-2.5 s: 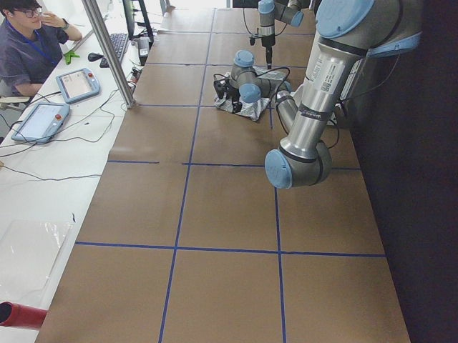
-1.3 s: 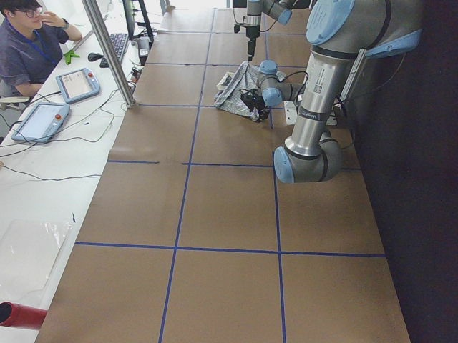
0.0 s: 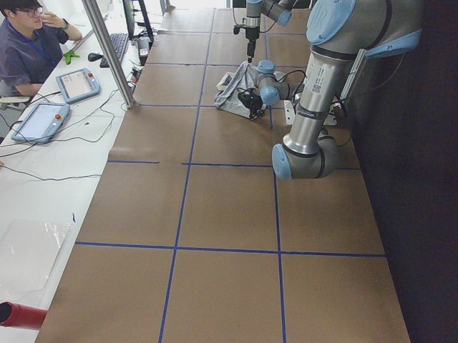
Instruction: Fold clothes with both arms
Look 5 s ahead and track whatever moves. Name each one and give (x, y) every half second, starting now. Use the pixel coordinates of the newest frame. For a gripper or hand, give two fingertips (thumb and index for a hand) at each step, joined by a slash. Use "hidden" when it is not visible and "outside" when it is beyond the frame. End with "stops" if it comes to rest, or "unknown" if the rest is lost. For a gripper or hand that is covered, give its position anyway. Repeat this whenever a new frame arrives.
striped shirt: (245, 91) (242, 95) (235, 100) (226, 107) (217, 110) stops
robot's left gripper: (252, 119)/(251, 117) (245, 115)/(244, 115) (216, 122)/(216, 121) (182, 118)/(182, 118) (170, 116)/(169, 115) (167, 119)/(166, 109) (170, 119)/(169, 105) (182, 120)/(183, 106) (185, 121)/(186, 107) stops
robot's right gripper: (250, 63)/(252, 59) (250, 63)/(252, 59) (249, 63)/(252, 59) (248, 63)/(250, 59) (246, 65)/(248, 60) (244, 68)/(246, 63) (243, 77)/(242, 70) (238, 91)/(237, 81) (238, 98)/(237, 87) (243, 100)/(242, 88) (245, 100)/(243, 88)

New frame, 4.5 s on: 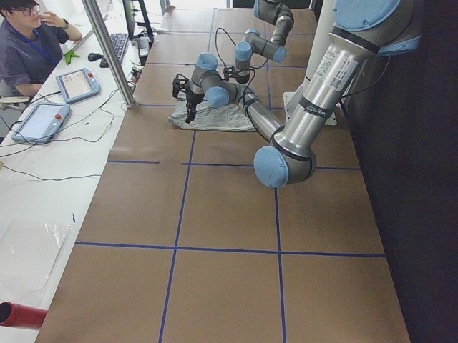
robot's right gripper: (243, 100)/(242, 88) (245, 100)/(243, 88) (245, 100)/(243, 88) (244, 98)/(243, 86) (240, 92)/(239, 79) (236, 77)/(235, 65) (219, 85)/(217, 73) (209, 96)/(207, 85) (212, 98)/(210, 87) (212, 96)/(210, 84) (210, 88)/(207, 77)

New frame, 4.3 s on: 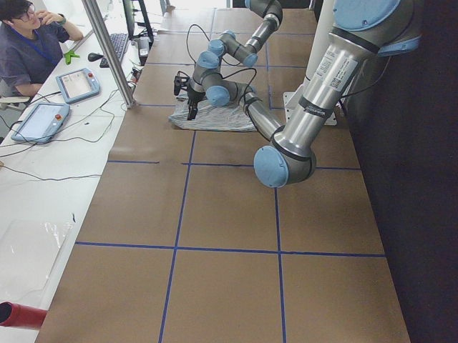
robot's left gripper: (189, 120)/(190, 105) (189, 120)/(190, 105) (189, 119)/(190, 104) (196, 120)/(196, 105) (235, 122)/(227, 109) (255, 127)/(245, 116) (256, 131)/(246, 121) (254, 132)/(246, 124) (253, 130)/(248, 125) stops
robot's right gripper: (213, 97)/(210, 86) (210, 92)/(208, 81) (208, 79)/(205, 68) (205, 75)/(202, 64) (214, 73)/(211, 65) (218, 74)/(216, 67) stops

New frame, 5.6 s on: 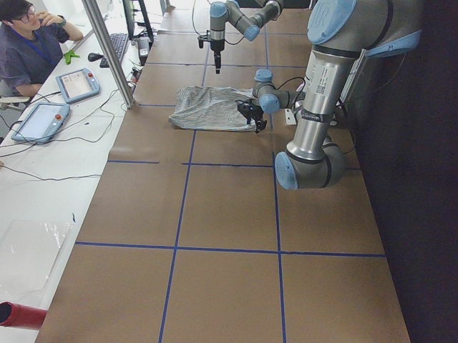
robot's left gripper: (257, 133)/(249, 125) (256, 132)/(250, 127) (253, 128)/(253, 128) (255, 125)/(255, 125) stops
robot's right gripper: (218, 74)/(217, 67) (218, 74)/(217, 67) (218, 74)/(217, 67) (228, 78)/(230, 71) (242, 88)/(250, 82) (246, 96)/(256, 90) (246, 99)/(257, 92) stops

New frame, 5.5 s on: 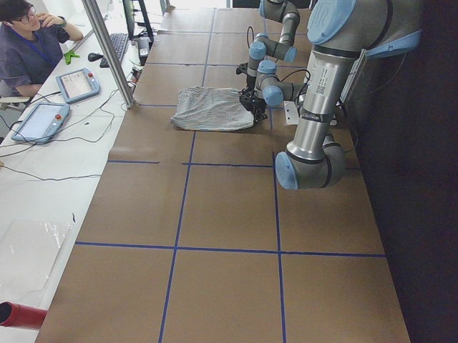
striped shirt: (215, 109) (215, 109) (215, 109) (216, 109) (223, 109) (229, 108) (226, 109) (222, 111) (219, 111) (217, 111) (215, 111)
robot's left gripper: (255, 124)/(255, 124) (255, 124)/(255, 124) (255, 124)/(255, 124) (255, 123)/(255, 123) (260, 118)/(260, 118) (275, 110)/(275, 110) (264, 106)/(263, 105) (238, 108)/(238, 107) (224, 114)/(224, 114) (216, 119)/(216, 119) (187, 131)/(184, 125)
robot's right gripper: (247, 102)/(254, 98) (248, 102)/(253, 98) (248, 101)/(250, 100) (249, 99)/(250, 99) (254, 93)/(255, 92) (263, 89)/(264, 89) (252, 86)/(252, 85) (231, 85)/(231, 84) (214, 93)/(214, 93) (202, 96)/(203, 96) (186, 94)/(190, 90)

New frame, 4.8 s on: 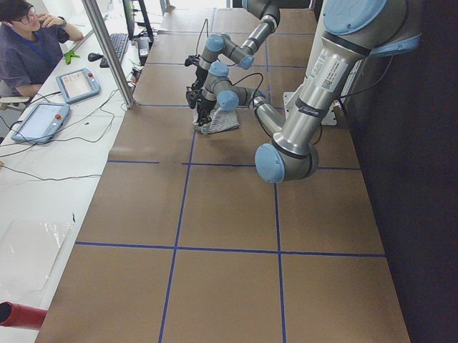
person's hand: (40, 22)/(35, 16) (40, 22)/(35, 16) (40, 23)/(35, 16) (40, 23)/(35, 16) (40, 23)/(35, 17) (39, 24)/(34, 18) (40, 22)/(35, 15) (41, 17)/(35, 10) (42, 12)/(36, 6) (44, 7)/(38, 2) (49, 6)/(43, 1)
robot's left gripper: (200, 126)/(199, 123) (185, 133)/(181, 121) (182, 132)/(182, 117) (165, 153)/(170, 137) (147, 206)/(163, 188) (160, 250)/(178, 229) (170, 265)/(185, 240) (182, 251)/(193, 226) stops
robot's right gripper: (194, 97)/(196, 95) (182, 91)/(188, 84) (182, 77)/(186, 69) (194, 42)/(194, 34) (211, 17)/(209, 11) (227, 9)/(224, 4) stops

